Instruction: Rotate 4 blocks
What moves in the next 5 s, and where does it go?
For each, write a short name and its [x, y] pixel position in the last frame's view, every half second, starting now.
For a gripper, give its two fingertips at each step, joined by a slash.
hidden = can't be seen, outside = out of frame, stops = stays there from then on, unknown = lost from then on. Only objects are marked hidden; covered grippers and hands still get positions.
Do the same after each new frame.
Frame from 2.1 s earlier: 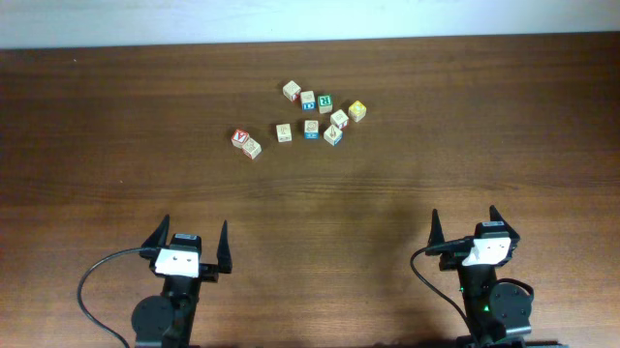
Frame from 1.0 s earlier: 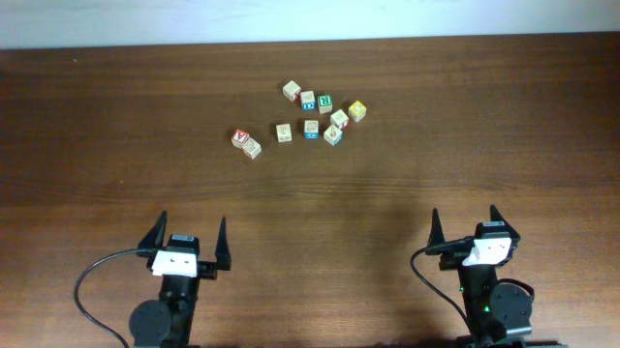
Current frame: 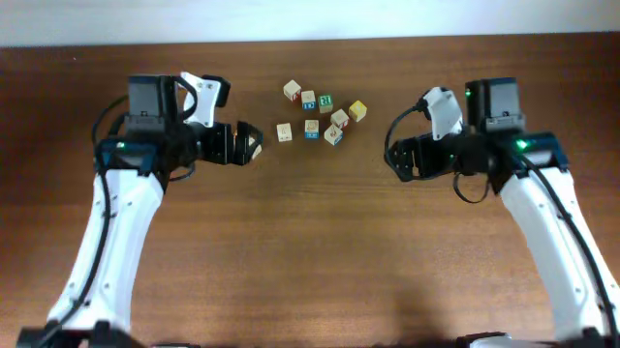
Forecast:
yellow wooden block: [357, 111] [357, 111] hidden hidden hidden hidden [387, 190] [387, 190] hidden hidden [387, 190]
cream picture block with blue side: [332, 134] [332, 134] [332, 134] [332, 134] hidden hidden hidden hidden hidden hidden [367, 190]
robot's left gripper: [214, 126]/[258, 133] [166, 128]/[216, 122] stops
robot's right gripper: [386, 156]/[427, 144] [345, 94]/[370, 105] [351, 107]/[364, 112] [394, 141]/[409, 141] [376, 197]/[398, 197] [312, 132]/[335, 140] [327, 127]/[343, 133] [330, 136]/[344, 135] [358, 181]/[367, 182] [359, 188]/[375, 188] [326, 100]/[350, 93]

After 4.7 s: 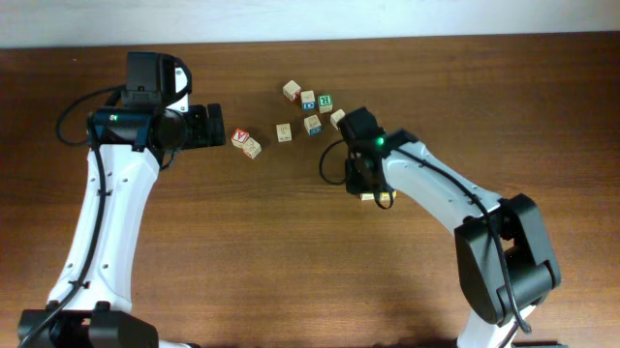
cream block with red side: [339, 119] hidden hidden hidden hidden [348, 189] hidden hidden [346, 189] [330, 189] hidden
cream block with blue letter: [312, 125] [312, 125] [312, 125] hidden hidden hidden hidden hidden [330, 187] [316, 188] [313, 188]
robot's right gripper: [356, 178]/[374, 177] [328, 112]/[350, 103] [331, 119]/[342, 116] [339, 186]/[350, 186] [329, 175]/[351, 172] [302, 128]/[319, 122] [317, 188]/[326, 187] [319, 182]/[338, 181] [391, 190]/[409, 193] [352, 176]/[356, 176] [344, 198]/[345, 198]

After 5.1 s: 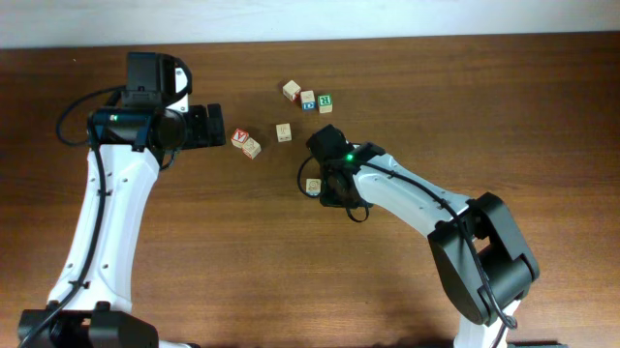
yellow wooden block: hidden hidden [355, 189] [353, 189] [348, 186] [344, 185] [342, 185] [340, 185] [336, 188] [335, 189] [331, 186]
cream picture block with blue side: hidden hidden [342, 189] [339, 188] [334, 187] [331, 186] [329, 186] [326, 186] [322, 189] [321, 190] [317, 188]
cream block with red side: hidden hidden [327, 189] [325, 189] [320, 189] [316, 189] [314, 189] [312, 189] [308, 191] [307, 192] [303, 191]
cream block with blue letter: [313, 188] [313, 188] [313, 188] [311, 188] [306, 189] [302, 190] [300, 190] [298, 189] [294, 192] [293, 192] [289, 192]
robot's left gripper: [164, 132]/[216, 126] [164, 132]/[216, 126] [164, 132]/[216, 126] [164, 132]/[216, 126] [254, 164]/[254, 164] [294, 189]/[294, 189] [293, 190]/[293, 190] [289, 189]/[289, 189] [283, 191]/[283, 191] stops
robot's right gripper: [344, 197]/[344, 197] [354, 166]/[354, 166] [354, 168]/[354, 168] [360, 181]/[360, 181] [363, 180]/[365, 181] [357, 185]/[358, 185] [355, 185]/[355, 185] [349, 184]/[349, 184] [343, 191]/[343, 191] stops

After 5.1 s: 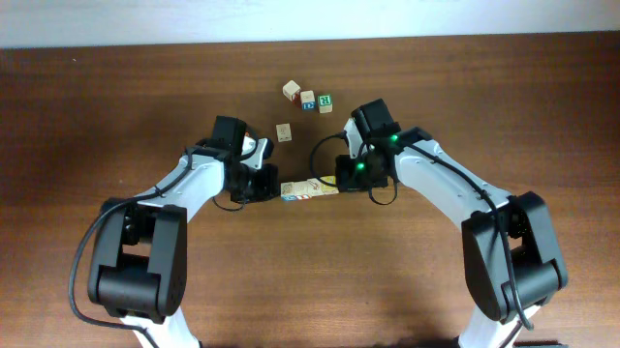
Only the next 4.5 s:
yellow wooden block: [329, 185] [307, 180] [295, 176] hidden [290, 181] stops
cream picture block with blue side: [316, 187] [297, 184] [291, 182] stops
cream block with red side: [301, 190] [289, 189] [286, 188] [289, 191] stops
robot's left gripper: [279, 193]/[279, 193] [272, 193]/[272, 193] [272, 194]/[272, 194] [255, 166]/[255, 166] [192, 136]/[217, 132] [177, 143]/[227, 135] [176, 143]/[227, 135] [175, 144]/[226, 135] [155, 213]/[208, 209] [160, 218]/[214, 220]
robot's right gripper: [338, 184]/[338, 184] [318, 178]/[318, 178] [302, 175]/[302, 175] [286, 179]/[286, 179] [341, 165]/[361, 160] [423, 164]/[490, 162] [445, 198]/[499, 195] [432, 211]/[482, 208] stops

